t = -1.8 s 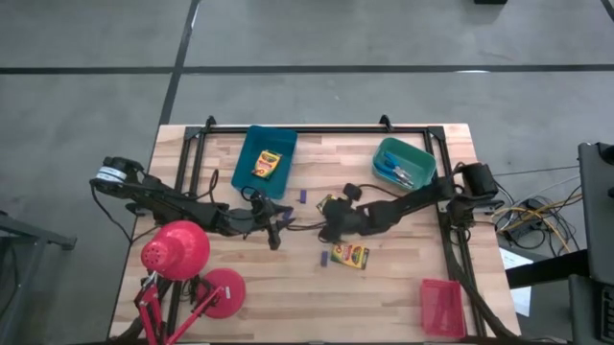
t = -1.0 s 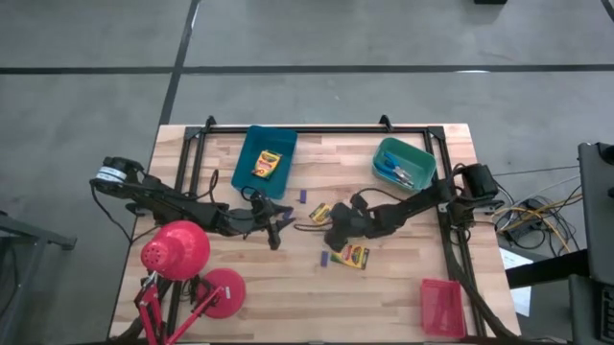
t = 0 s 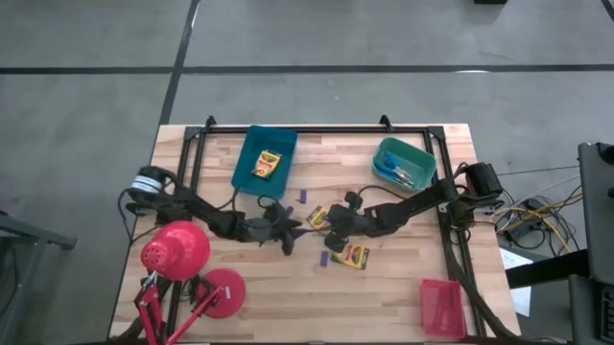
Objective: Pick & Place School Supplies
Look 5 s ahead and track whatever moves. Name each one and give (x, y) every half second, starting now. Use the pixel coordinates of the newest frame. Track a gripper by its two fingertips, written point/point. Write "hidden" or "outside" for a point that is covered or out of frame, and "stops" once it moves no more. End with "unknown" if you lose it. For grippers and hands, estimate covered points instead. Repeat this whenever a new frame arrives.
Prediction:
robot's left gripper: (303, 224)/(307, 230) (309, 222)/(316, 226) (312, 226)/(319, 230) (312, 226)/(318, 230) (311, 226)/(318, 230) (313, 225)/(320, 230) (315, 223)/(321, 228) (311, 220)/(317, 226) (300, 214)/(307, 220) (297, 207)/(305, 212) (297, 206)/(305, 212)

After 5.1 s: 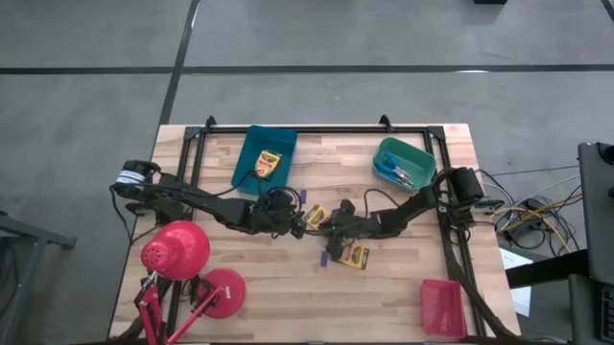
robot's left gripper: (297, 206)/(305, 212) (297, 206)/(305, 211) (297, 206)/(304, 211) (297, 206)/(304, 211) (296, 206)/(304, 211) (294, 219)/(302, 223) (298, 223)/(305, 227) (301, 226)/(308, 230) stops
robot's right gripper: (318, 227)/(319, 225) (318, 215)/(320, 213) (321, 213)/(322, 211) (327, 218)/(328, 217) (323, 230)/(324, 228) (326, 222)/(327, 219) stops

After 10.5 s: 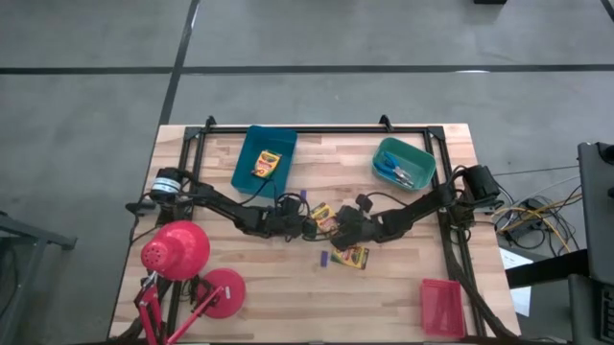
yellow crayon box: (325, 218) (325, 218) (326, 218) (326, 218) (327, 217) (329, 217) (329, 217) (330, 217) (331, 218) (334, 221) (337, 223)
robot's left gripper: (308, 217)/(316, 220) (308, 217)/(316, 220) (308, 217)/(316, 220) (308, 216)/(316, 219) (313, 216)/(321, 219) (320, 219)/(327, 222) (320, 220)/(326, 223) (322, 220)/(327, 222) (324, 219)/(328, 221) (329, 221)/(332, 223) (333, 222)/(335, 225)

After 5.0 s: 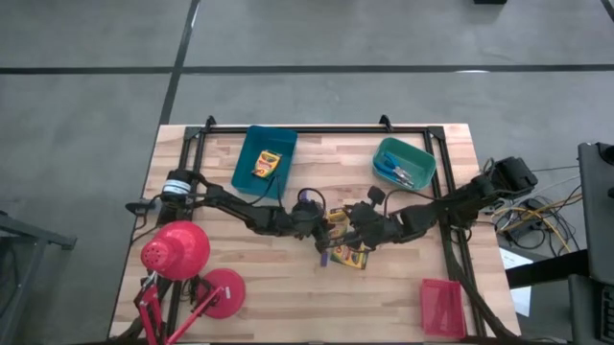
yellow crayon box: (337, 223) (337, 218) (336, 218) (309, 185) (279, 155) (270, 151) (272, 156) (273, 157) stops
robot's left gripper: (333, 222)/(335, 225) (335, 215)/(336, 218) (334, 215)/(335, 218) (307, 183)/(309, 185) (276, 159)/(278, 160) (265, 153)/(267, 155) (268, 155)/(270, 156) (272, 159)/(274, 161) (271, 158)/(274, 160) (266, 151)/(272, 156) (271, 155)/(277, 160)
robot's right gripper: (342, 209)/(344, 206) (341, 211)/(342, 208) (354, 211)/(355, 208) (361, 221)/(362, 218) stops

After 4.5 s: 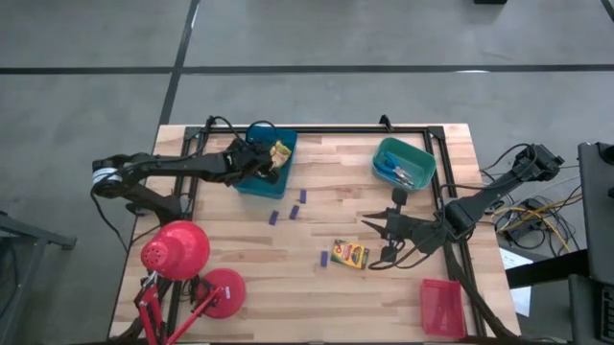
robot's left gripper: (266, 151)/(272, 156) (271, 155)/(277, 160) (300, 183)/(304, 190) (312, 216)/(314, 223) (327, 234)/(330, 239) (329, 238)/(332, 243) (328, 235)/(332, 239) (332, 233)/(336, 237) (337, 244)/(341, 249) (332, 242)/(336, 246) (331, 241)/(336, 245)
robot's right gripper: (362, 220)/(363, 217) (362, 220)/(362, 217) (362, 221)/(363, 218) (364, 229)/(365, 226) (358, 242)/(359, 240) (356, 255)/(357, 253) (357, 260)/(358, 258) stops

